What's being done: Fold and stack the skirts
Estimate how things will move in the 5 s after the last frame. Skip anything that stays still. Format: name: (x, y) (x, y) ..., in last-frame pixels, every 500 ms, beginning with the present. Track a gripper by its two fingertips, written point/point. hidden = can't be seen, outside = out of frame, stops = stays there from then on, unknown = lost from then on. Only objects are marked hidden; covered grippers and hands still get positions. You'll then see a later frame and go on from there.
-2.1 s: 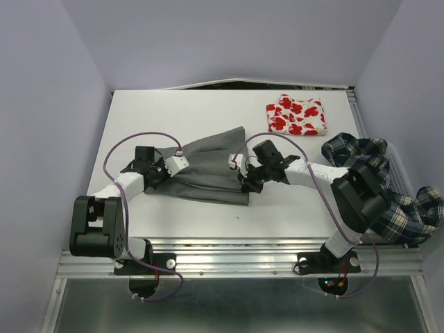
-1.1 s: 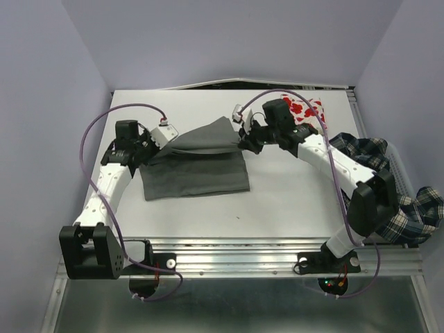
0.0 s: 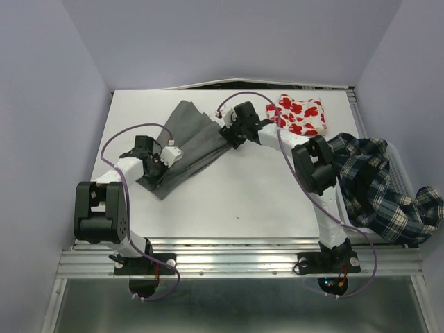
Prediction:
robot's left gripper: (161, 181)/(161, 181) (174, 180)/(177, 182) (166, 136)/(182, 146) (177, 181)/(181, 185) (177, 179)/(182, 184) (179, 182)/(179, 182) (187, 177)/(187, 177) (191, 186)/(191, 186) (194, 186)/(194, 186) (195, 187)/(196, 187) (195, 186)/(197, 188)
robot's right gripper: (230, 142)/(237, 133) (228, 143)/(240, 141) (221, 169)/(230, 173) (196, 184)/(203, 189) (191, 182)/(193, 183) (192, 182)/(192, 182) (191, 182)/(191, 182) (191, 181)/(191, 182) (217, 168)/(219, 169) (213, 133)/(215, 134) (207, 142)/(211, 145)

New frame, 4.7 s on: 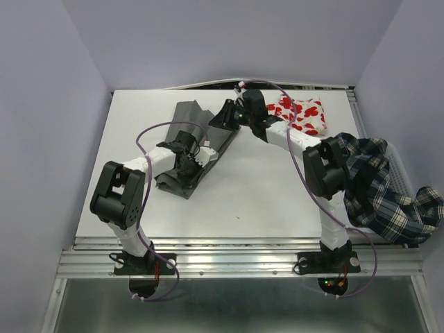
robot's left gripper: (196, 187)/(196, 187) (196, 185)/(201, 191) (167, 157)/(176, 165) (155, 174)/(160, 190) (163, 179)/(163, 196) (169, 170)/(168, 184) (169, 176)/(168, 192) (172, 166)/(171, 183) (172, 180)/(172, 180) (170, 188)/(170, 188) (170, 173)/(168, 195)
robot's right gripper: (208, 124)/(211, 125) (206, 141)/(211, 143) (200, 134)/(210, 132) (184, 149)/(191, 148) (185, 178)/(191, 177) (186, 179)/(192, 176) (186, 178)/(192, 177) (187, 179)/(192, 177) (188, 179)/(193, 177) (194, 149)/(201, 146) (193, 160)/(199, 159)

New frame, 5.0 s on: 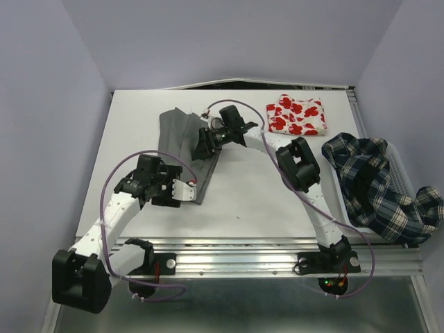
grey skirt: (189, 152) (189, 153) (189, 152) (192, 158) (195, 162) (190, 172) (187, 177) (188, 175) (185, 173) (189, 168) (193, 164)
robot's left gripper: (170, 173)/(168, 195) (174, 184)/(170, 203) (175, 185)/(175, 186) (177, 187)/(177, 188) (181, 194)/(181, 195) (186, 178)/(186, 179) (185, 185)/(185, 186) (183, 193)/(184, 194) (181, 166)/(182, 167) (183, 160)/(184, 161) (180, 148)/(185, 163)
robot's right gripper: (193, 160)/(199, 159) (192, 163)/(198, 163) (193, 166)/(198, 165) (192, 163)/(198, 160) (184, 146)/(190, 143) (180, 184)/(183, 182) (179, 184)/(184, 182) (183, 140)/(188, 137) (193, 164)/(194, 163) (193, 166)/(194, 166) (196, 150)/(204, 148)

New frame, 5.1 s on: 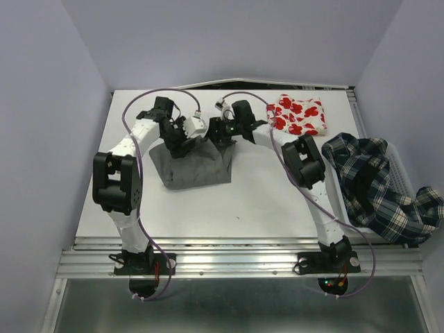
grey skirt: (194, 163) (195, 162) (195, 160) (195, 158) (195, 156) (196, 155) (196, 155) (194, 154) (193, 153) (191, 153) (188, 157)
robot's left gripper: (179, 140)/(185, 155) (173, 123)/(183, 136) (182, 141)/(187, 144) (185, 143)/(191, 145) (155, 92)/(175, 108) (201, 162)/(204, 179) (208, 173)/(208, 181) (208, 170)/(208, 170) stops
robot's right gripper: (203, 143)/(211, 141) (222, 115)/(232, 111) (212, 141)/(220, 137) (215, 146)/(218, 145) (209, 129)/(222, 124) (242, 126)/(258, 130) (239, 150)/(253, 159) (228, 157)/(238, 167) (217, 158)/(226, 168) (203, 155)/(210, 166) (201, 161)/(203, 163)

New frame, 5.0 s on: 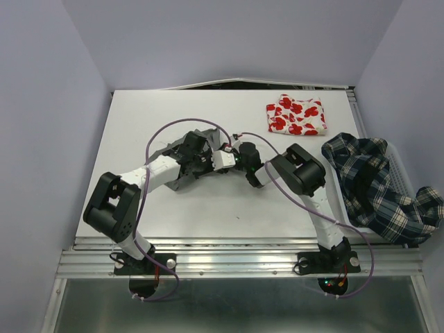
grey skirt: (188, 157) (198, 147) (217, 129) (244, 110) (271, 92) (293, 105) (296, 109) (300, 111) stops
red floral skirt: (296, 117) (296, 117) (296, 117) (296, 117) (297, 117) (300, 119) (303, 121) stops
robot's left gripper: (209, 169)/(209, 169) (204, 149)/(209, 161) (194, 147)/(201, 158) (195, 146)/(202, 157) (195, 146)/(202, 157) (196, 145)/(203, 156) (197, 144)/(204, 155) (199, 145)/(206, 156) (200, 146)/(208, 155) (197, 140)/(207, 152) (198, 139)/(208, 150)
robot's right gripper: (201, 161)/(203, 163) (211, 152)/(211, 152) (224, 129)/(225, 128) (250, 111)/(251, 110) (271, 87)/(272, 87) (305, 116)/(306, 116) (306, 112)/(320, 123) (321, 88)/(337, 95) (305, 110)/(321, 115) (310, 90)/(329, 93) (355, 122)/(383, 117)

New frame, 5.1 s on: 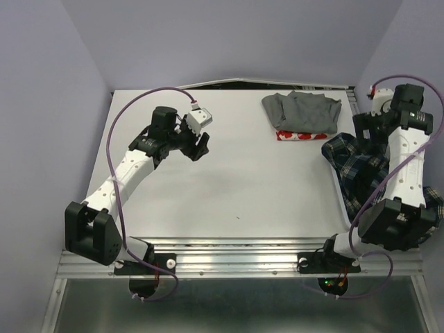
dark plaid skirt: (380, 191) (381, 187) (382, 174) (386, 134) (344, 85) (229, 121) (184, 163) (188, 158) (191, 153) (194, 152) (196, 151)
robot's left gripper: (199, 139)/(209, 150) (199, 139)/(209, 151) (199, 140)/(209, 151) (194, 128)/(205, 137) (184, 118)/(195, 125) (159, 111)/(173, 118) (145, 130)/(159, 137) (177, 165)/(184, 180) (190, 153)/(196, 171) (194, 158)/(194, 158) (186, 133)/(186, 133)
robot's right gripper: (360, 144)/(388, 139) (365, 202)/(389, 196) (421, 138)/(421, 138) outside outside (206, 78)/(206, 78) (173, 132)/(181, 117) (204, 119)/(215, 106) (215, 132)/(228, 121) (215, 128)/(229, 116) (236, 99)/(253, 87)

